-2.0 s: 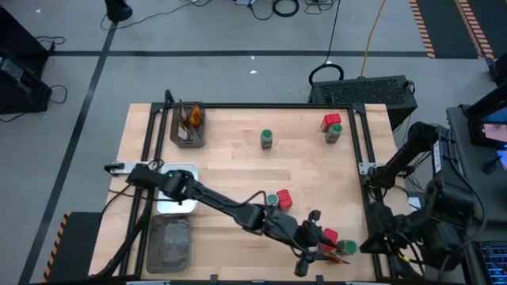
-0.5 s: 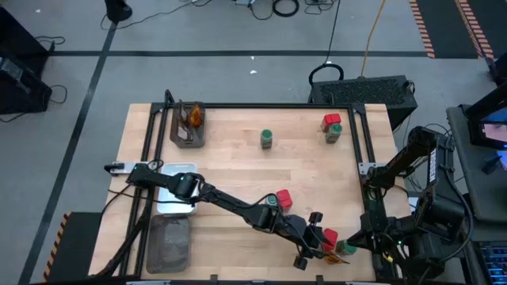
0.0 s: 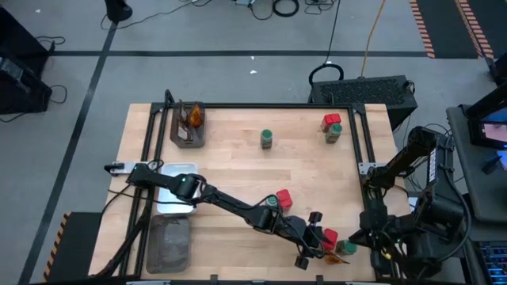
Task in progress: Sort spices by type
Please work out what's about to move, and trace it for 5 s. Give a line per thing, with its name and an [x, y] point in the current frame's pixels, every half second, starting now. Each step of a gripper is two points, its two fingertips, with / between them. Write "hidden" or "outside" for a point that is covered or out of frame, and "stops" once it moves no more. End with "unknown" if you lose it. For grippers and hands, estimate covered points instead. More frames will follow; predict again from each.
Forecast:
orange spice packet: [334, 257] [334, 257] [334, 257] [333, 256] [333, 256] [333, 256] [333, 254] [334, 251] [322, 224] [293, 191] [250, 161]
robot's left gripper: [333, 246]/[330, 256] [333, 247]/[330, 257] [332, 249]/[329, 259] [333, 249]/[330, 258] [335, 252]/[332, 261] [336, 251]/[334, 261] [336, 255]/[336, 255] [335, 249]/[335, 249] [330, 227]/[330, 227] [302, 187]/[302, 187] [247, 155]/[247, 155]
robot's right gripper: [351, 242]/[351, 241] [351, 243]/[351, 243] [344, 248]/[344, 248] [340, 246]/[340, 246] [338, 244]/[338, 243] [338, 244]/[338, 244] [338, 244]/[338, 244] [343, 246]/[343, 246] [341, 242]/[341, 242] [336, 229]/[336, 228] [313, 213]/[313, 212]

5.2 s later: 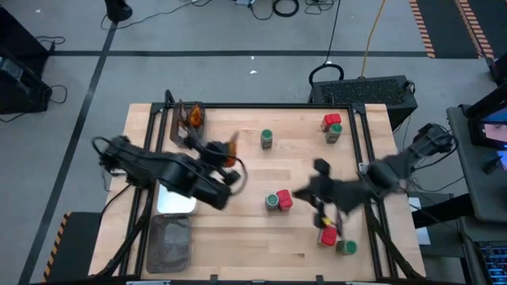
orange spice packet: [231, 151] [185, 131] [189, 127] [195, 120] [194, 121] [194, 121] [193, 122] [191, 125] [191, 125] [192, 124] hidden
robot's left gripper: [226, 143]/[226, 143] [182, 127]/[182, 127] [185, 119]/[185, 119] [194, 112]/[194, 112] [197, 115]/[197, 115] [194, 113]/[194, 113] [193, 117]/[193, 117] [195, 123]/[195, 123] [195, 125]/[200, 126] [191, 117]/[202, 122] [215, 119]/[222, 126]
robot's right gripper: [292, 195]/[292, 194] [245, 155]/[245, 155] [239, 142]/[239, 141] [242, 126]/[243, 126] [246, 119]/[246, 119] [247, 120]/[247, 120] [247, 121]/[247, 121] [247, 125]/[247, 124] [247, 125]/[247, 124] [247, 126]/[247, 125] [264, 133]/[264, 133]

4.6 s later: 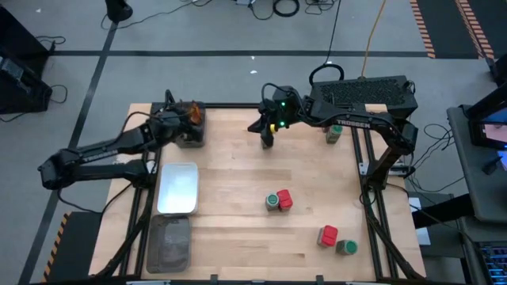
green-lidded spice jar: [266, 139] [266, 139] [266, 139] [266, 139] [266, 139] [266, 139] [266, 139] [266, 139] [267, 138] [269, 135] [245, 130]
robot's left gripper: [192, 116]/[203, 120] [222, 122]/[228, 129] [257, 126]/[262, 137] [266, 126]/[270, 137] [270, 131]/[272, 143] [267, 125]/[272, 142] [268, 127]/[273, 143] [268, 128]/[273, 142] [267, 131]/[271, 141] [270, 126]/[273, 136] [245, 120]/[249, 130]
robot's right gripper: [248, 130]/[249, 129] [269, 132]/[270, 132] [286, 132]/[287, 131] [292, 132]/[292, 132] [292, 137]/[292, 137] [291, 137]/[291, 136] [289, 135]/[289, 135] [284, 136]/[284, 135] stops

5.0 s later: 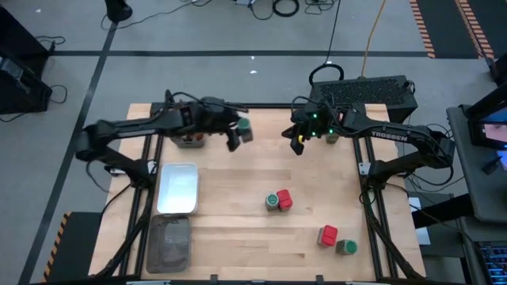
green-lidded spice jar: [245, 130] [208, 151] [196, 157] [184, 163] [187, 168] hidden hidden hidden hidden [189, 173] [189, 173]
robot's left gripper: [245, 120]/[249, 130] [207, 142]/[213, 151] [186, 155]/[195, 161] [180, 156]/[189, 160] [180, 160]/[191, 163] [184, 162]/[194, 165] [183, 163]/[194, 166] [181, 163]/[196, 167] [185, 151]/[200, 158] [228, 154]/[236, 170] [241, 152]/[244, 170]
robot's right gripper: [282, 134]/[282, 134] [275, 135]/[275, 135] [272, 139]/[272, 139] [272, 140]/[272, 139] [272, 140]/[272, 139] [272, 140]/[272, 140] [272, 140]/[272, 140] [272, 140]/[272, 139] [272, 140]/[272, 140] [277, 162]/[277, 162] [322, 215]/[322, 215]

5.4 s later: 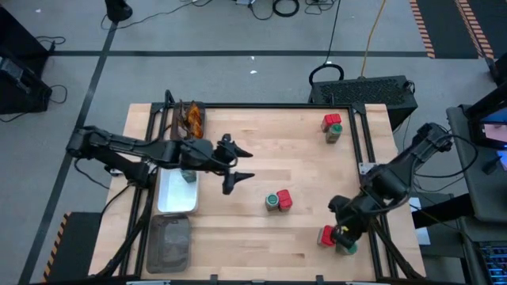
green-lidded spice jar: [346, 248] hidden hidden hidden hidden hidden hidden [309, 170] [303, 167] [296, 162] [293, 161]
robot's left gripper: [254, 155]/[256, 174] [264, 156]/[265, 174] [265, 152]/[266, 169] [265, 151]/[266, 168] [265, 151]/[266, 168] [264, 145]/[266, 162] [264, 143]/[266, 160] [263, 145]/[265, 161] [246, 153]/[249, 168] stops
robot's right gripper: [346, 242]/[347, 241] [349, 248]/[355, 241] [347, 253]/[358, 238] [344, 256]/[354, 241] [347, 256]/[356, 241] [353, 255]/[358, 247] [358, 226]/[364, 218] [316, 178]/[321, 170] [304, 165]/[308, 157] [297, 165]/[300, 156] [295, 166]/[299, 155]

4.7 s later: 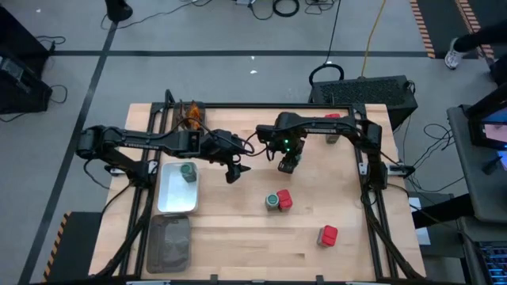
green-lidded spice jar: [293, 161] [292, 162] [292, 162] [292, 162] [292, 162] [292, 162] [292, 162] [293, 158] [275, 150] [230, 153] [194, 158]
robot's left gripper: [247, 153]/[251, 168] [247, 152]/[251, 168] [250, 151]/[253, 166] [277, 146]/[280, 162] [294, 148]/[297, 164] [297, 149]/[301, 165] [297, 150]/[300, 165] [298, 152]/[300, 162] [286, 144]/[289, 154] [233, 144]/[238, 154] [187, 151]/[195, 157]
robot's right gripper: [295, 165]/[299, 156] [294, 166]/[299, 154] [295, 148]/[300, 134] [314, 132]/[324, 121] [323, 138]/[334, 127] [324, 140]/[334, 129] [325, 140]/[335, 129] [325, 140]/[334, 129] [324, 140]/[333, 128] [316, 134]/[324, 122] [312, 131]/[320, 119]

